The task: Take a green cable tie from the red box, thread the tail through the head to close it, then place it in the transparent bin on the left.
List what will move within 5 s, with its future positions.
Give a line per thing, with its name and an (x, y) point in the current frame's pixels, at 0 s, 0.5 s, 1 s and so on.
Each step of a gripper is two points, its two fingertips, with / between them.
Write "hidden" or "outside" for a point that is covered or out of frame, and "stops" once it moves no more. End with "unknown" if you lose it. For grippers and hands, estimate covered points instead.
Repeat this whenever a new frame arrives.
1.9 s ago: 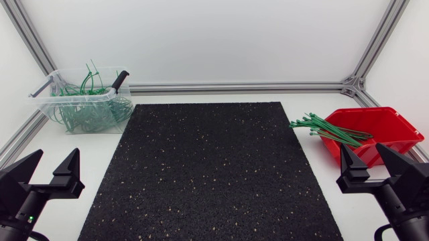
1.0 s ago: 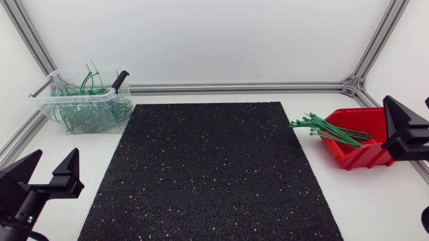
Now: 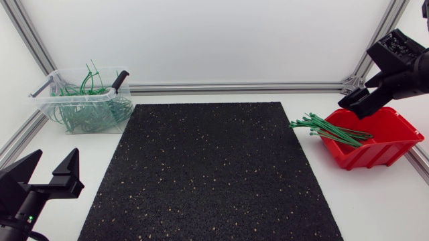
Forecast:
green cable tie: (337, 139) (337, 139) (337, 139) (337, 139) (337, 139) (337, 139) (337, 140) (338, 141) (343, 133) (350, 115) (335, 103)
left gripper: (42, 150)/(76, 149) (42, 150)/(76, 149) (42, 150)/(76, 149) (42, 150)/(76, 149) (42, 150)/(76, 149) (42, 150)/(76, 149) (42, 150)/(76, 149) (42, 150)/(76, 149) (42, 150)/(76, 149) (41, 149)/(76, 147) (52, 145)/(84, 143)
right gripper: (339, 103)/(365, 84) (330, 133)/(339, 110) (326, 135)/(333, 116) (321, 138)/(326, 121) (316, 141)/(320, 126) (315, 140)/(318, 130) (316, 139)/(317, 135) (318, 139)/(318, 137) (326, 128)/(326, 125) (331, 103)/(333, 100) (315, 77)/(317, 73)

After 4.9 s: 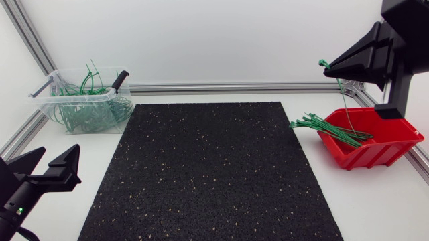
green cable tie: (343, 98) (301, 124) (259, 151) (236, 160) (222, 153) (215, 153) (213, 152) (206, 141) (210, 145) (206, 153) (210, 129)
left gripper: (45, 147)/(78, 145) (82, 135)/(105, 135) (119, 123)/(131, 125) (157, 123)/(166, 125) (190, 117)/(197, 119) (213, 124)/(220, 127) (218, 119)/(221, 121) (214, 114)/(215, 114) (212, 114)/(214, 114) (208, 114)/(209, 115) (218, 94)/(219, 95)
right gripper: (324, 73)/(325, 70) (281, 91)/(283, 88) (239, 108)/(241, 106) (225, 110)/(227, 108) (217, 103)/(219, 101) (211, 101)/(212, 99) (209, 100)/(210, 98) (207, 100)/(208, 98) (205, 100)/(208, 98) (241, 88)/(244, 87) (236, 120)/(243, 111)

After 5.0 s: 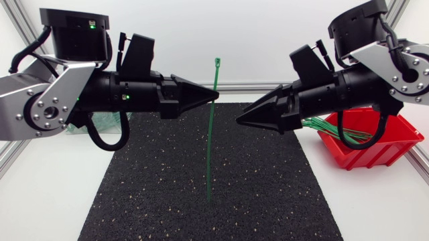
green cable tie: (210, 129) (212, 132) (213, 135) (214, 138) (215, 126) (213, 127) (211, 135) (210, 138) (209, 141) stops
left gripper: (218, 94)/(219, 95) (219, 94)/(220, 95) (219, 94)/(221, 94) (220, 93)/(221, 94) (220, 95)/(221, 96) (217, 93)/(219, 94) (210, 86)/(213, 87) (207, 83)/(211, 83) (208, 83)/(211, 83) (210, 84)/(213, 84) (213, 85)/(214, 85)
right gripper: (236, 120)/(243, 111) (229, 117)/(235, 108) (223, 114)/(227, 105) (217, 111)/(219, 102) (213, 109)/(214, 104) (210, 108)/(211, 106) (208, 110)/(209, 108) (206, 114)/(207, 112) (205, 117)/(206, 115) stops

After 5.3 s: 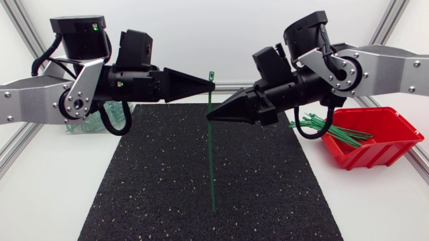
green cable tie: (210, 143) (210, 146) (206, 149) (197, 153) (190, 162) (182, 167) (173, 171) (169, 175) (169, 176) stops
left gripper: (214, 86)/(215, 86) (213, 88)/(214, 89) (210, 92)/(211, 93) (206, 95)/(207, 97) (200, 96)/(201, 98) (192, 97)/(193, 99) (185, 97)/(185, 99) (179, 104)/(180, 106) (179, 108)/(180, 110) (180, 111)/(181, 113) (182, 114)/(182, 116)
right gripper: (206, 118)/(207, 116) (208, 120)/(209, 117) (213, 128)/(215, 122) (220, 142)/(225, 128) (224, 151)/(230, 129) (217, 150)/(217, 121) (208, 149)/(203, 115) (187, 151)/(187, 143) (178, 172)/(177, 169) (171, 198)/(169, 194) (166, 218)/(162, 215)

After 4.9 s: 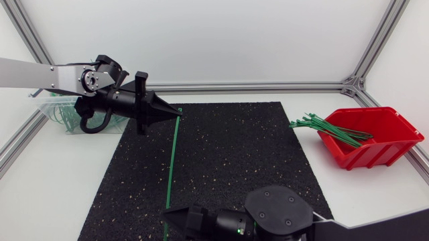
green cable tie: (170, 179) (168, 180) (168, 180) (167, 180) (168, 180) (168, 179) (169, 178) (173, 174) (180, 173) (190, 178) (195, 183)
left gripper: (182, 113)/(182, 115) (182, 116)/(182, 118) (182, 118)/(183, 120) (183, 119)/(184, 121) (184, 120)/(185, 122) (185, 121)/(186, 123) (184, 122)/(185, 124) (184, 123)/(184, 125) (184, 122)/(184, 124) (190, 121)/(190, 123) (192, 122)/(193, 124)
right gripper: (166, 217)/(162, 214) (166, 222)/(162, 220) (163, 222)/(159, 220) (162, 220)/(158, 217) (159, 224)/(156, 222) (156, 229)/(154, 228) (158, 224)/(157, 222) (166, 205)/(166, 203) (171, 202)/(170, 199) (175, 209)/(175, 206) (184, 216)/(184, 214)

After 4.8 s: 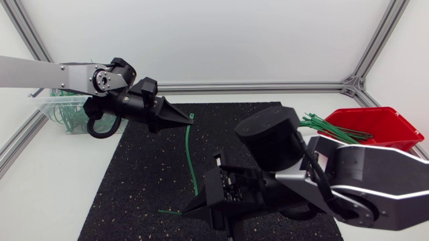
green cable tie: (194, 181) (196, 185) (198, 195) (204, 198) (208, 195) (206, 172) (206, 157) (210, 155) (210, 154) (206, 156) (206, 153)
left gripper: (193, 121)/(193, 123) (191, 123)/(192, 125) (191, 127)/(192, 129) (196, 129)/(197, 131) (193, 125)/(193, 127) (189, 118)/(190, 120) (191, 116)/(192, 118) (193, 117)/(194, 119) (191, 117)/(192, 119) (188, 114)/(189, 116) (186, 113)/(186, 115)
right gripper: (181, 216)/(180, 214) (189, 218)/(188, 216) (189, 222)/(188, 219) (190, 214)/(187, 211) (191, 191)/(188, 186) (192, 157)/(189, 152) (193, 140)/(191, 135) (196, 134)/(193, 130) (197, 130)/(194, 125) (194, 139)/(190, 134) (196, 135)/(193, 130)

